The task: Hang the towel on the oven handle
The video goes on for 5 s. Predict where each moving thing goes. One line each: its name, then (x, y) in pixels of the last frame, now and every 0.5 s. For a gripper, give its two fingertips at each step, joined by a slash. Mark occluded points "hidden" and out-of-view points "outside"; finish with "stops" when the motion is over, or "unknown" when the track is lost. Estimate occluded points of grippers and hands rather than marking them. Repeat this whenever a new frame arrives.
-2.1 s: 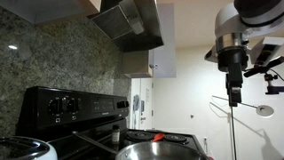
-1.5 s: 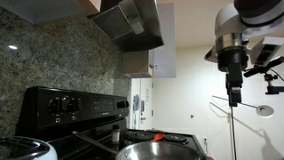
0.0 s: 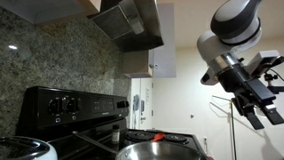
gripper: (258, 129)/(276, 125) (263, 134)/outside (256, 141)/(278, 121) (252, 142)/(274, 121) outside/(281, 132) (234, 154)/(270, 128) (244, 127)/outside (247, 127)/outside (245, 133)/outside (229, 138)/(271, 116) (211, 145)/(255, 132)

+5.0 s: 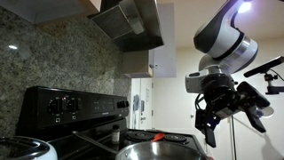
gripper: (211, 145)/(255, 132) outside outside outside outside outside outside outside outside outside outside

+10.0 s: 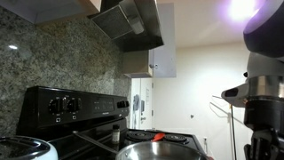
grey-green patterned towel: hidden hidden hidden hidden hidden hidden (264, 118) (272, 109) hidden hidden (281, 88)
gripper: outside outside outside outside outside (231, 134)/(232, 135) (264, 86)/(265, 86) outside outside outside outside

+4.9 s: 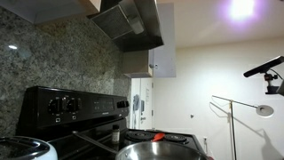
grey-green patterned towel: (282, 87) (280, 90) (280, 90) (276, 110) (264, 115) (263, 115) (265, 121) (267, 130) (250, 132) (242, 133) (243, 138)
gripper: outside outside outside outside (263, 68)/(262, 68) (260, 69)/(259, 68) (263, 75)/(263, 75) (265, 92)/(264, 92) (246, 94)/(246, 94) (239, 96)/(238, 96) (239, 103)/(239, 103)

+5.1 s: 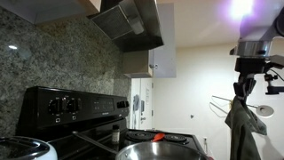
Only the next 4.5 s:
grey-green patterned towel: (244, 139) (240, 142) (236, 145) (232, 149) (230, 152) (228, 155) (227, 156) hidden hidden (212, 157)
gripper: (240, 105)/(239, 105) (240, 107)/(240, 107) (230, 112)/(230, 112) (229, 131)/(229, 131) (231, 152)/(230, 152) (235, 149)/(235, 149) (234, 149)/(234, 149) (237, 156)/(237, 156) outside outside

